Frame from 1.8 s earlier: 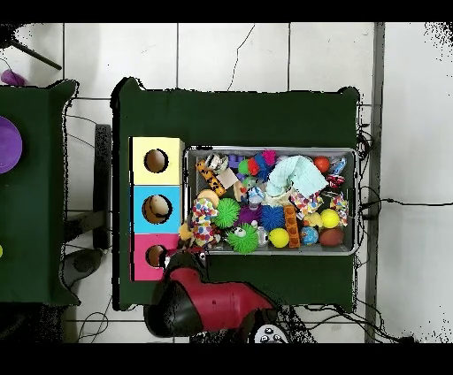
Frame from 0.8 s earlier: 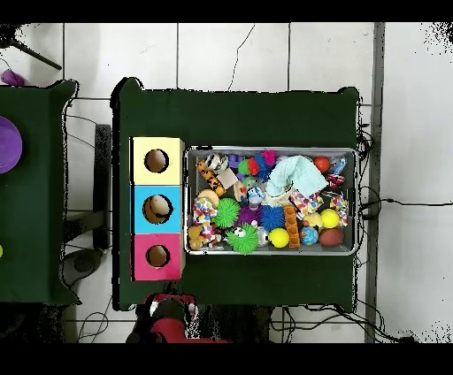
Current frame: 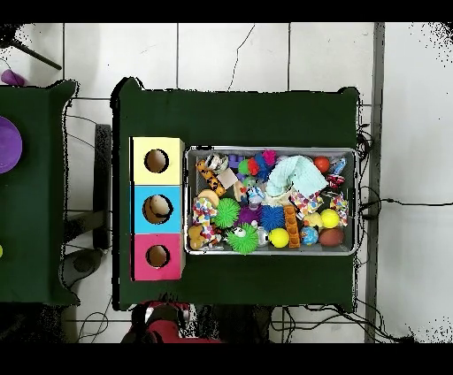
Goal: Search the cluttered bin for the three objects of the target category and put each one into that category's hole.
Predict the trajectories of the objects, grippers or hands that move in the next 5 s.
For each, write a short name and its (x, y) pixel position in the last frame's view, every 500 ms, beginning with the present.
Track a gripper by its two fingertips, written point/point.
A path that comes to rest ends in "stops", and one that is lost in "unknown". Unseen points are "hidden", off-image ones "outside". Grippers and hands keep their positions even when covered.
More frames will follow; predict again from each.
gripper: (173, 293)/(173, 293) (180, 290)/(180, 290) (196, 273)/(196, 273) (200, 262)/(200, 262) (200, 250)/(200, 250) (201, 234)/(201, 234) (204, 219)/(204, 219) (199, 202)/(212, 203) (195, 197)/(210, 198) (195, 203)/(209, 204) (197, 207)/(211, 207)

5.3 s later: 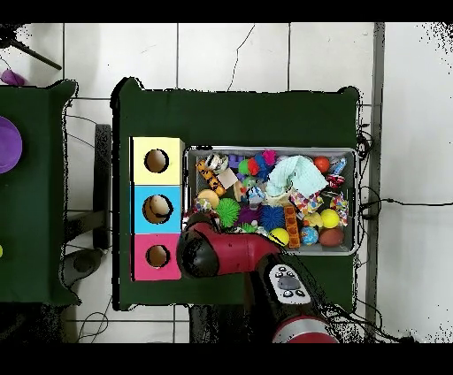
gripper: (195, 209)/(209, 209) (192, 216)/(206, 216) (196, 225)/(198, 225) (198, 226)/(198, 226) (201, 227)/(201, 227) (205, 237)/(205, 237) (205, 233)/(205, 233) (192, 233)/(207, 232) (190, 234)/(204, 233) (191, 237)/(205, 235) (194, 241)/(208, 239)

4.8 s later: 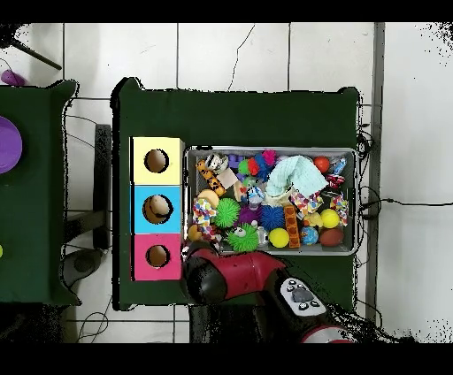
tan plush animal toy: (199, 236) (199, 235) (199, 232) (201, 229) (205, 227) (207, 223) (205, 219) (195, 224) (183, 231) (156, 239) (147, 241)
polka-dot cloth: (205, 219) (205, 218) (203, 216) stops
gripper: (192, 239)/(206, 237) (196, 243)/(209, 241) (204, 237)/(204, 237) (206, 235)/(206, 235) (210, 234)/(210, 234) (213, 231)/(213, 231) (212, 226)/(212, 226) (201, 233)/(201, 233) (188, 238)/(188, 238) (165, 245)/(165, 245) (153, 246)/(153, 246)

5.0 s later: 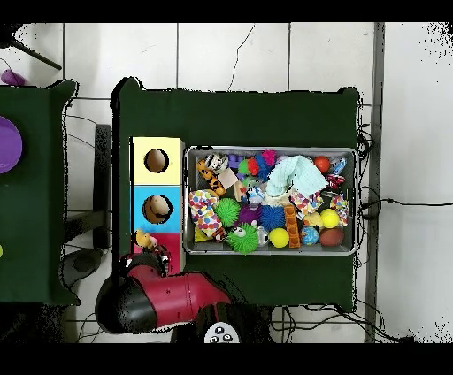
tan plush animal toy: (147, 241) (152, 241) (161, 237) (159, 243) (152, 257) (156, 261) (161, 260) (155, 258) (151, 257) (153, 255) (153, 254)
gripper: (153, 246)/(153, 246) (160, 244)/(160, 244) (170, 240)/(170, 240) (165, 247)/(165, 247) (152, 266)/(152, 266) (164, 266)/(164, 266) (168, 265)/(168, 265) (166, 266)/(166, 266) (159, 263)/(159, 263) (162, 259)/(162, 259) (158, 252)/(166, 252)

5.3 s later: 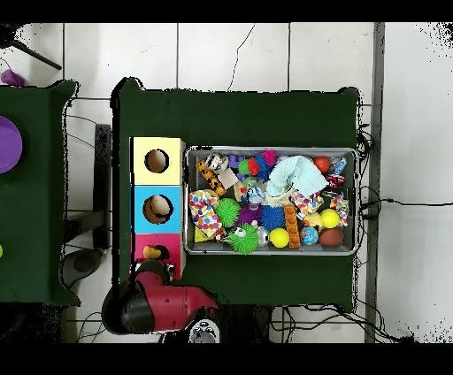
gripper: (158, 252)/(167, 252) (157, 255)/(167, 255) (159, 260)/(171, 261) (162, 255)/(177, 256) (171, 253)/(182, 255) (194, 250)/(194, 250) (218, 246)/(218, 246) (219, 245)/(219, 245) (214, 238)/(214, 238) stops

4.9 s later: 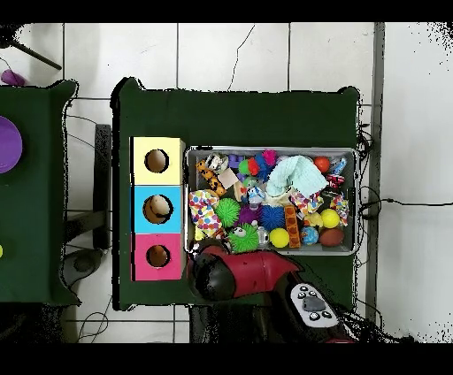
small brown and red toy figure: (220, 235) (221, 235) (223, 235) (224, 235) (225, 234) (224, 233) (222, 233) (222, 233) (221, 234) (215, 237) (208, 240)
gripper: (211, 237)/(211, 237) (213, 233)/(213, 233) (214, 232)/(219, 232) (209, 233)/(223, 231) (212, 233)/(225, 231) (211, 228)/(224, 225) (211, 224)/(219, 222) (217, 222)/(217, 222) (216, 224)/(216, 224) (216, 237)/(217, 237) (213, 243)/(213, 243)

